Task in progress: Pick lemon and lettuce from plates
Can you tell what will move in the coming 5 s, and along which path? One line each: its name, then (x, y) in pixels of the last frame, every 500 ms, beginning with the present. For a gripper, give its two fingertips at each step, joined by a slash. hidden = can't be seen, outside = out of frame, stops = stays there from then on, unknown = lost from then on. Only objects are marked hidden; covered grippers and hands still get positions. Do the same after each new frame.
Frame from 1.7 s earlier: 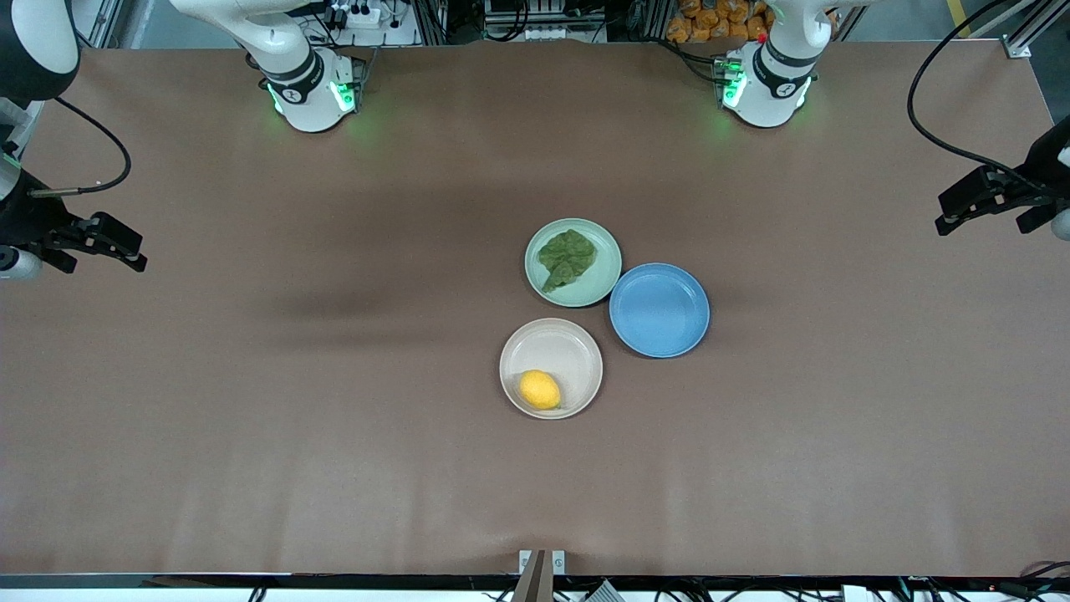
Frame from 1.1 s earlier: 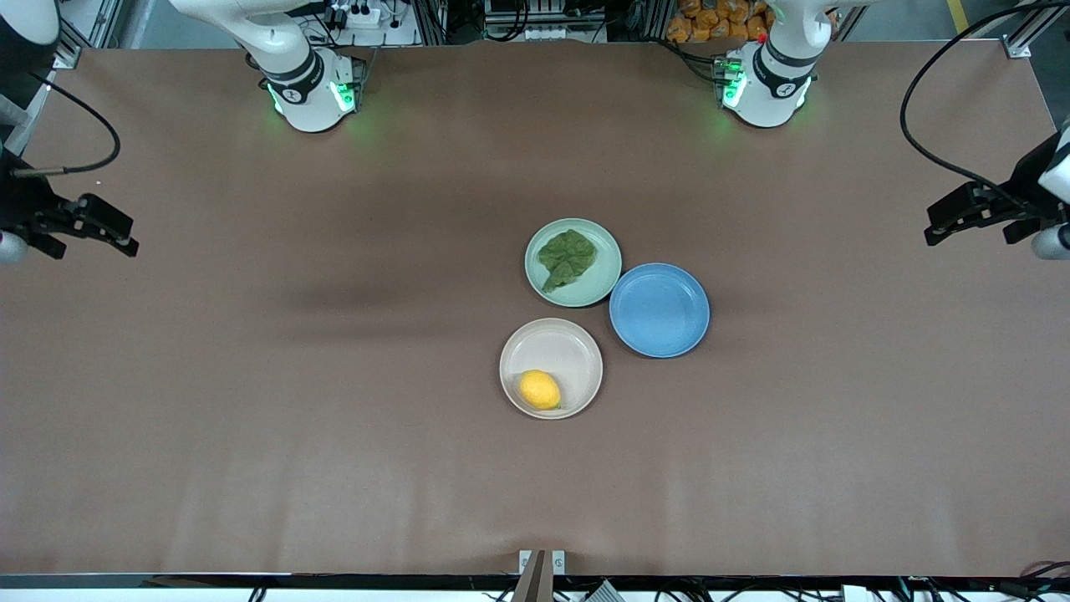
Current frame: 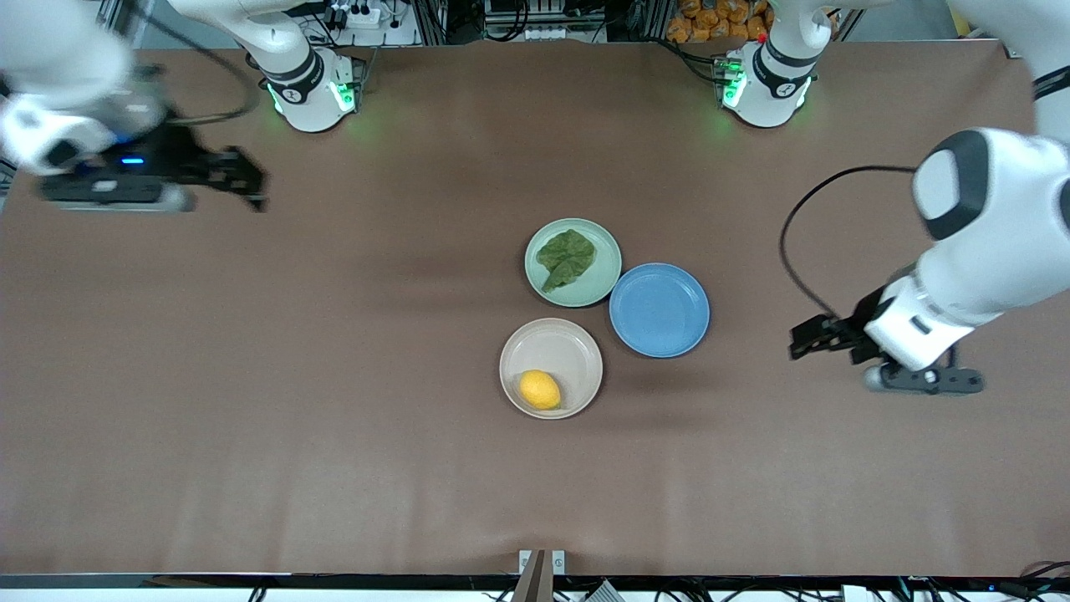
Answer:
green lettuce leaf: (567, 259) (567, 259) (567, 259) (567, 259) (567, 259) (566, 259) (565, 259) (555, 234) (465, 217) (286, 279) (239, 322)
robot's left gripper: (794, 356)/(850, 359) (718, 402)/(769, 400) (650, 411)/(697, 408) (594, 396)/(640, 391) (572, 402)/(613, 394) (578, 419)/(620, 410) (574, 416)/(615, 407) (547, 402)/(587, 392) (534, 397)/(573, 387) (523, 391)/(562, 382) (523, 389)/(562, 381)
robot's right gripper: (195, 206)/(260, 207) (341, 213)/(399, 218) (458, 236)/(507, 248) (522, 238)/(564, 254) (546, 261)/(580, 277) (548, 273)/(570, 284) (563, 281)/(564, 281) (559, 251)/(561, 251) (462, 233)/(464, 233) (292, 295)/(294, 295) (236, 340)/(238, 340)

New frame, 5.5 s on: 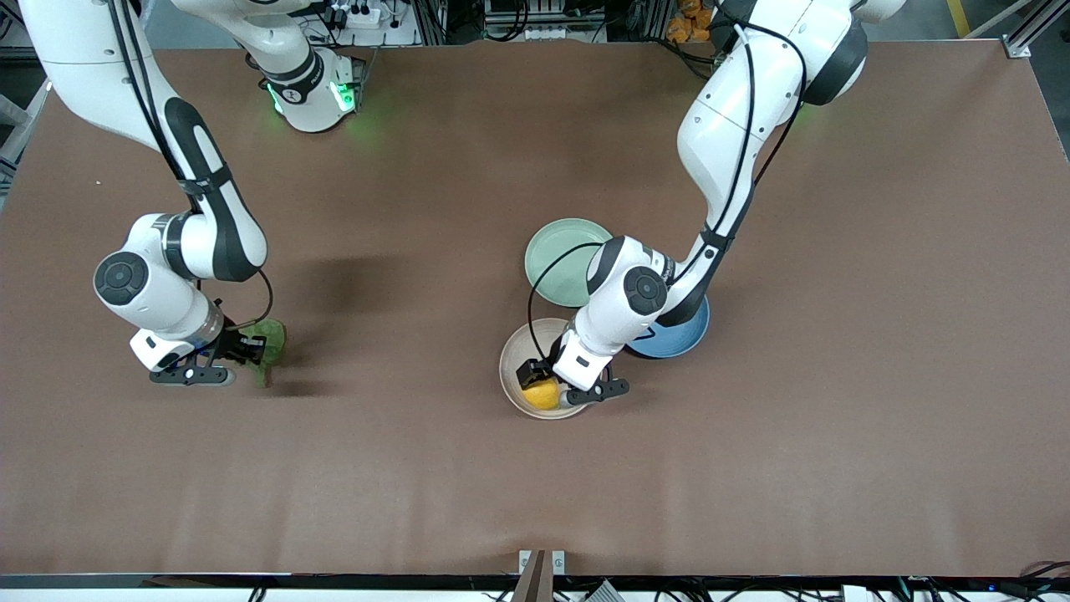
yellow lemon: (542, 393) (540, 394) (576, 393) (645, 382) (720, 362) (761, 348) (792, 346) (813, 343) (830, 331) (844, 314) (834, 319)
robot's left gripper: (522, 386)/(557, 379) (523, 387)/(551, 381) (546, 386)/(575, 379) (628, 371)/(658, 362) (703, 355)/(733, 347) (743, 340)/(772, 334) (774, 337)/(804, 332) (797, 333)/(828, 329) (801, 328)/(839, 322) (812, 334)/(858, 327) (857, 327)/(909, 320)
robot's right gripper: (242, 360)/(254, 360) (195, 362)/(242, 362) (102, 304)/(164, 304) (58, 245)/(127, 244) (69, 242)/(143, 234) (55, 226)/(134, 217) (48, 221)/(129, 211) (54, 219)/(133, 210) (79, 211)/(153, 204) (100, 221)/(169, 215) (97, 216)/(166, 209)

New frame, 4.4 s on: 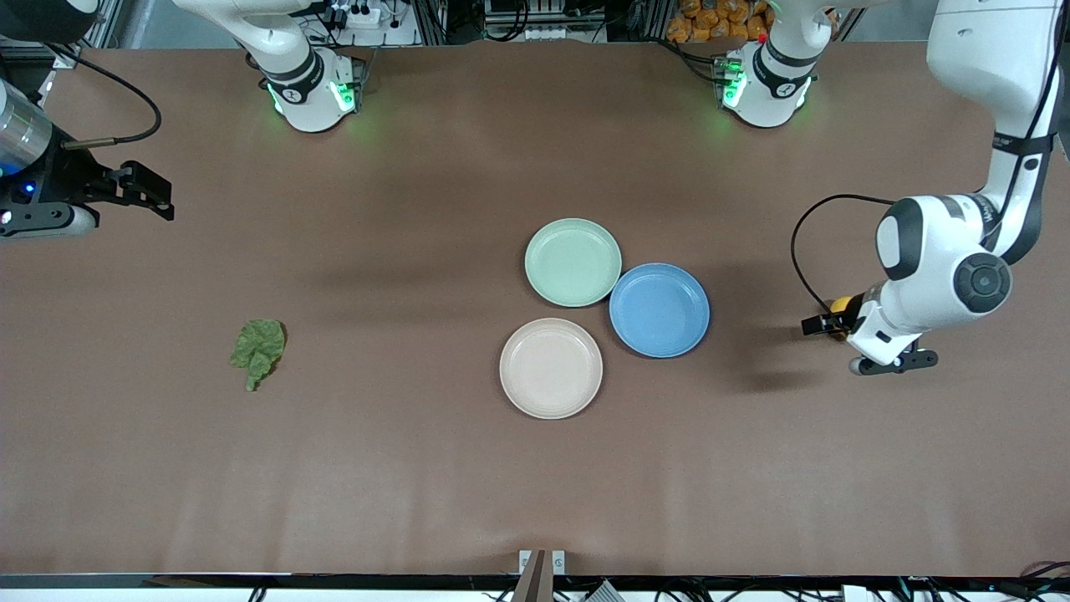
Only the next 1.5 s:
yellow lemon: (846, 313) (836, 318) (826, 323) (816, 328)
robot's left gripper: (807, 331)/(852, 324) (847, 335)/(898, 328) (908, 278)/(968, 269) (915, 224)/(987, 220)
robot's right gripper: (101, 220)/(169, 214) (98, 218)/(167, 211) (93, 207)/(163, 199) (88, 200)/(158, 191)

